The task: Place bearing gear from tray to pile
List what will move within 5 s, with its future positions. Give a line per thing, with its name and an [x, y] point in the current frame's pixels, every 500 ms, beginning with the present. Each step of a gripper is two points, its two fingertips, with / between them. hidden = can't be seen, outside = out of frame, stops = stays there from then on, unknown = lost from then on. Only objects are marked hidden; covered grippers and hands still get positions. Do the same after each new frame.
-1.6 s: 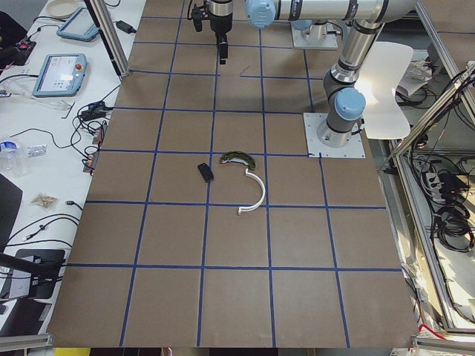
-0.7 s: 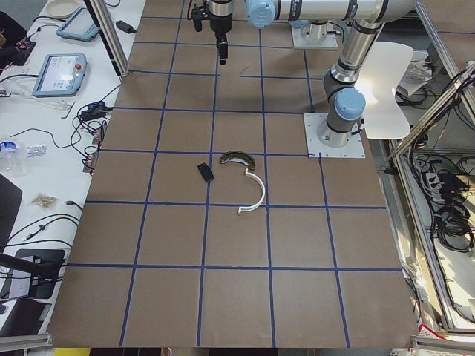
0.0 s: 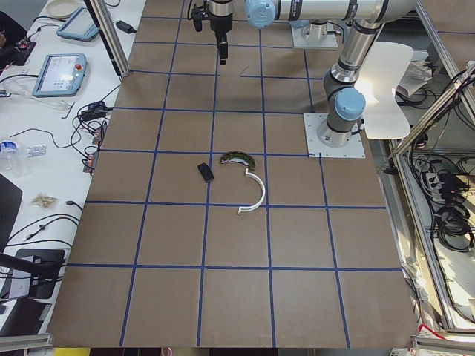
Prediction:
robot's right gripper: outside outside outside outside outside outside outside outside [206, 7]/[205, 5] [208, 30]/[207, 28] [216, 57]/[217, 55]

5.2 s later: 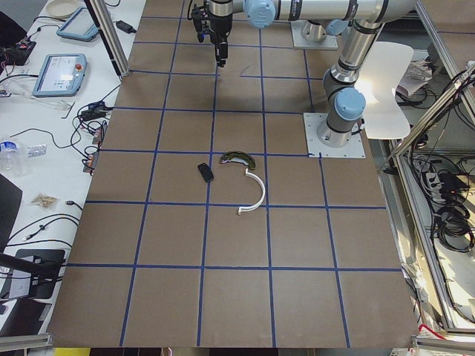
small black bearing gear: hidden hidden hidden [231, 85] [231, 85] [231, 85] [230, 85] [226, 82] [224, 96] [222, 120] [226, 142]
robot's left gripper: [223, 65]/[220, 49] [223, 71]/[220, 55] [226, 84]/[223, 70] [229, 90]/[226, 77] [231, 86]/[229, 73] [232, 88]/[230, 75] [231, 88]/[230, 79] [228, 83]/[227, 80] [223, 90]/[223, 87] [223, 117]/[223, 114] [230, 154]/[230, 150]
robot's right gripper: [221, 67]/[222, 65] [230, 81]/[231, 77] [222, 67]/[222, 57] [214, 30]/[213, 21] [219, 0]/outside outside outside outside outside outside outside

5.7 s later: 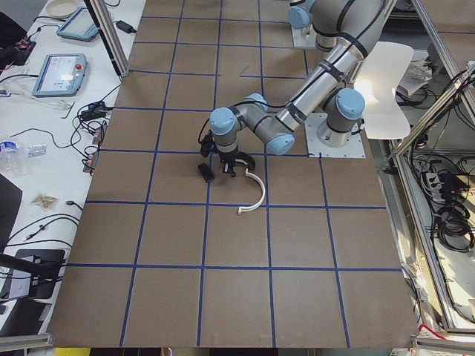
robot's left gripper: [231, 172]/[233, 167] [225, 172]/[229, 157] [222, 137]/[225, 120] [222, 93]/[224, 77] [229, 56]/[231, 41] [231, 53]/[233, 38] [231, 54]/[233, 39] [230, 62]/[232, 47] [227, 76]/[228, 63] [230, 83]/[230, 71] [230, 89]/[230, 77]
robot's right gripper: outside outside [207, 10]/[207, 8] [208, 40]/[209, 38] [217, 65]/[218, 62] [228, 79]/[228, 76] [223, 74]/[225, 65] [214, 37]/[216, 27] [223, 3]/outside outside [229, 2]/outside

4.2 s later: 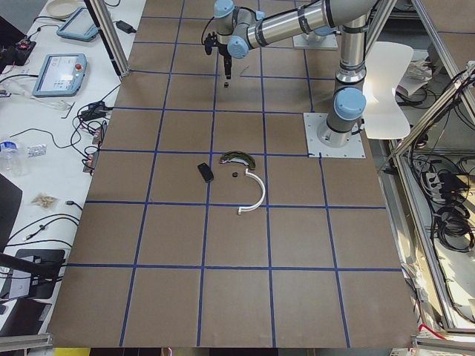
small black bearing gear: [226, 85] [226, 85] [226, 85] [225, 85] [224, 86] [227, 100] [233, 123] [235, 144] [236, 164] [237, 185] [237, 185]
robot's left gripper: [229, 79]/[229, 67] [230, 86]/[230, 74] [229, 90]/[229, 78] [228, 88]/[228, 82] [225, 85]/[225, 82] [226, 97]/[226, 94] [233, 121]/[233, 117] [237, 160]/[238, 156] [238, 180]/[238, 175] [237, 184]/[239, 175] [233, 173]/[235, 154]

